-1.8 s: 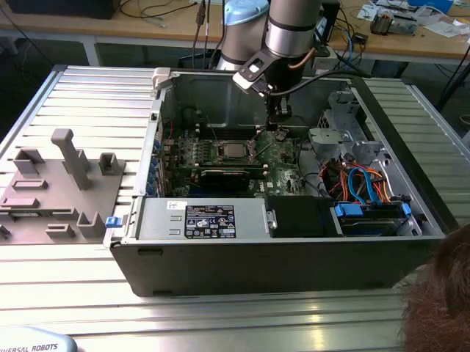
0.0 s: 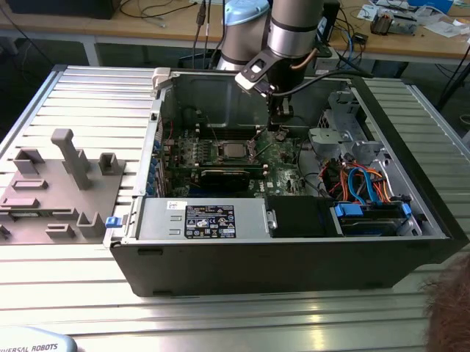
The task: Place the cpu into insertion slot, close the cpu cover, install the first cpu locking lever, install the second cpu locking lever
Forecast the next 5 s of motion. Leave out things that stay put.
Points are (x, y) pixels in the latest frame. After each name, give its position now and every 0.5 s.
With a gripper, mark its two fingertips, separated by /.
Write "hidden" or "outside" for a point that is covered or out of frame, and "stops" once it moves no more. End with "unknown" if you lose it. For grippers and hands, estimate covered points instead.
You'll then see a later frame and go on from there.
gripper: (273, 130)/(273, 130) (274, 130)/(273, 130) (275, 130)/(275, 130) (277, 130)/(276, 130) (278, 130)/(278, 130) (279, 130)/(279, 130) (280, 130)/(280, 130) (281, 130)/(281, 130) stops

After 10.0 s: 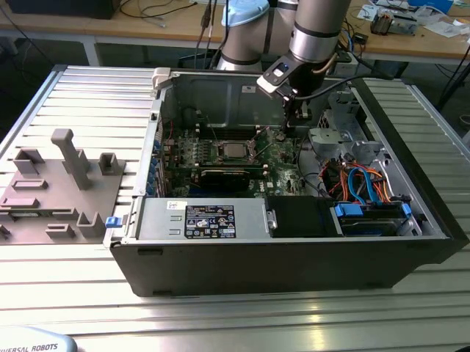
gripper: (288, 133)/(287, 133) (286, 134)/(286, 133) (286, 134)/(285, 134) (285, 134)/(285, 134) (281, 134)/(281, 134) (278, 134)/(278, 134) (276, 134)/(276, 134) (274, 134)/(274, 134) stops

